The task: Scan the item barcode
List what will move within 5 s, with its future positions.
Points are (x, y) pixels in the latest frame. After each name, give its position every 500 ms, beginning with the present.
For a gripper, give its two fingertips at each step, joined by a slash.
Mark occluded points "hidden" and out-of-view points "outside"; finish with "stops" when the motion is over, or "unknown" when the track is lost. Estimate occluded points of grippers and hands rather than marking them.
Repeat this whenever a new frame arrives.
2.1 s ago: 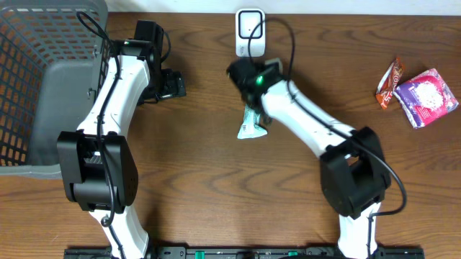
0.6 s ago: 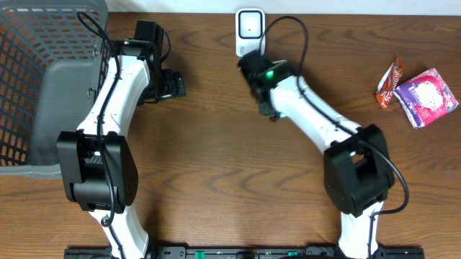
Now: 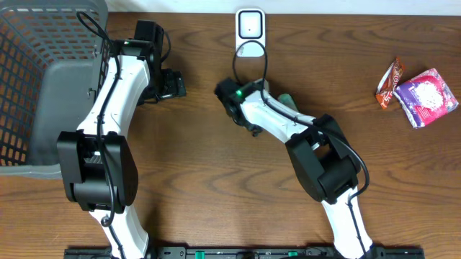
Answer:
teal snack packet: (290, 112) (290, 112) (290, 112) (274, 79) hidden hidden (372, 87) (372, 86) hidden (372, 86) (372, 86)
robot's right gripper: (270, 118)/(283, 113) (277, 94)/(299, 91) (290, 115)/(301, 113) (280, 88)/(280, 88) (253, 30)/(253, 30) (303, 37)/(303, 37) (375, 74)/(392, 80) (377, 49)/(412, 66) (334, 87)/(374, 101) (313, 115)/(353, 125) (313, 120)/(353, 129)

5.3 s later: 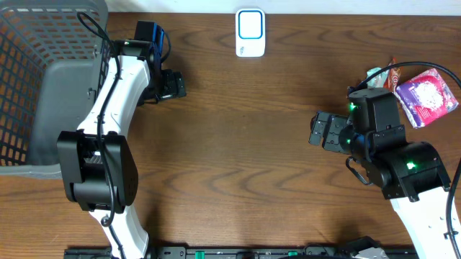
robot's left gripper: (144, 100)/(177, 94) (144, 100)/(177, 94) (144, 101)/(177, 95) (144, 101)/(177, 95) (144, 101)/(177, 95) (144, 101)/(177, 95) (144, 101)/(177, 95) (144, 101)/(177, 95) (140, 100)/(174, 94) (164, 71)/(202, 75) (153, 98)/(193, 107)
robot's right gripper: (313, 120)/(353, 129) (312, 125)/(350, 127) (327, 141)/(363, 143) (329, 148)/(366, 147) stops

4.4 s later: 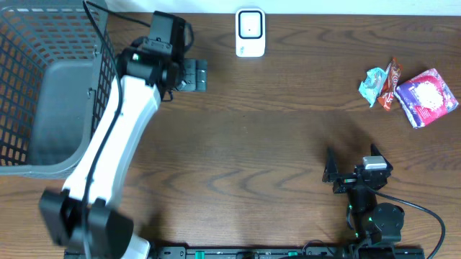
robot's left gripper: (161, 73)/(198, 76) (156, 95)/(195, 103) (134, 136)/(174, 143) (135, 140)/(174, 147) (127, 139)/(166, 142) (129, 142)/(167, 145) (132, 146)/(170, 149) stops

